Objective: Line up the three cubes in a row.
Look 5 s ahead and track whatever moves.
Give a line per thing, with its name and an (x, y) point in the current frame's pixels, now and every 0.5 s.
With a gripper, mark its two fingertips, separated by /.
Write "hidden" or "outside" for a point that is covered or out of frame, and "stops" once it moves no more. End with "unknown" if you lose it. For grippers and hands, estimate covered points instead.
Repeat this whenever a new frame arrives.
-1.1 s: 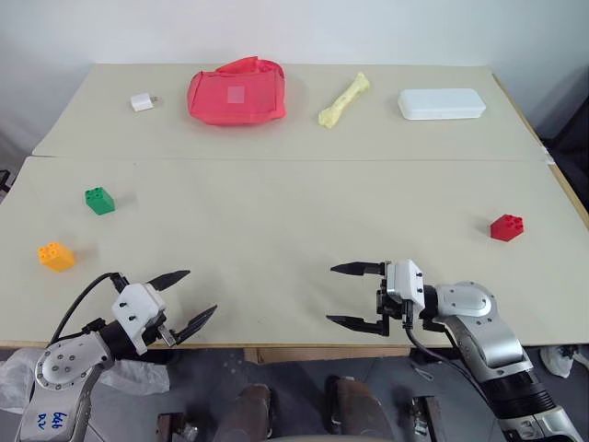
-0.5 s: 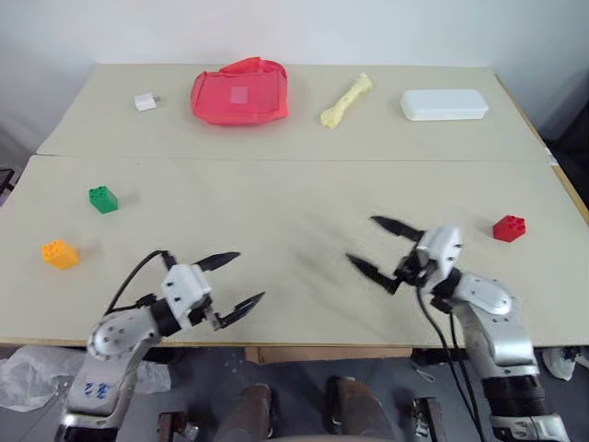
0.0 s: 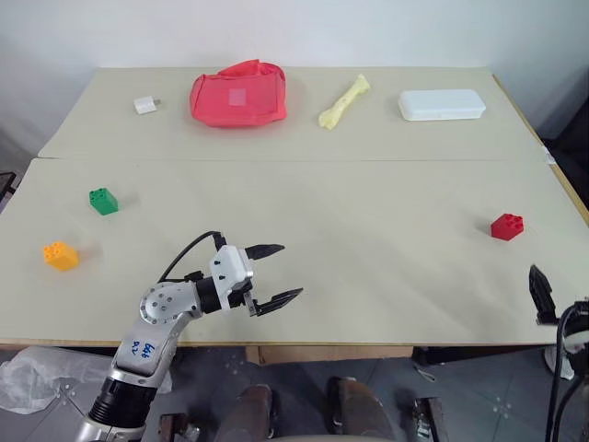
red toy brick: (506, 227) (471, 225) (428, 222) (384, 218) (352, 244) (337, 250) stops
green toy brick: (100, 202) (100, 202) (100, 202) (100, 202) (100, 202) (100, 202) (100, 202) (100, 202) (118, 195) (147, 184) (176, 173)
left gripper: (285, 247)/(304, 288) (279, 247)/(298, 290) (271, 247)/(291, 289) (262, 247)/(284, 288) (213, 254)/(243, 287) (153, 259)/(194, 282) (37, 291)/(92, 282) (50, 225)/(95, 214) (88, 181)/(123, 176) (125, 170)/(152, 172) (162, 160)/(182, 168)
right gripper: (587, 264)/(533, 265) (527, 260)/(483, 262) (454, 236)/(425, 244) (381, 213)/(368, 227) (352, 224)/(346, 253) (339, 215)/(341, 254) (327, 205)/(326, 252) (325, 210)/(321, 256) (332, 208)/(326, 254) (340, 209)/(333, 255) (349, 209)/(340, 255)

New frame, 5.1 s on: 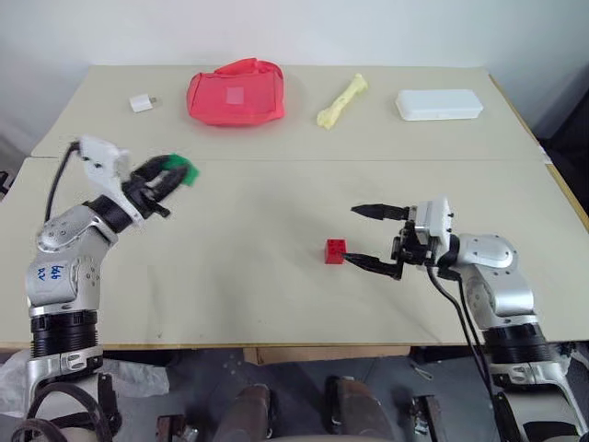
green toy brick: (181, 170) (257, 221) (278, 247) stops
yellow toy brick: hidden (57, 257) (57, 257) (57, 257) (57, 257) (57, 257) (54, 257) (64, 244) (129, 232) (223, 249) (229, 246)
left gripper: (169, 157)/(188, 168) (259, 207)/(261, 227) (276, 229)/(275, 251) (258, 220)/(260, 249) (112, 260)/(151, 272) (13, 286)/(60, 279) (11, 273)/(45, 265) (44, 250)/(74, 243) (118, 233)/(138, 239) (219, 238)/(224, 260) (225, 235)/(232, 254)
right gripper: (351, 209)/(341, 255) (398, 235)/(383, 279) (411, 245)/(394, 290) (391, 237)/(378, 282) (343, 229)/(337, 276) (313, 225)/(312, 275) (308, 223)/(308, 275) (313, 224)/(311, 275) (331, 234)/(326, 284) (359, 253)/(351, 301) (371, 259)/(359, 308)

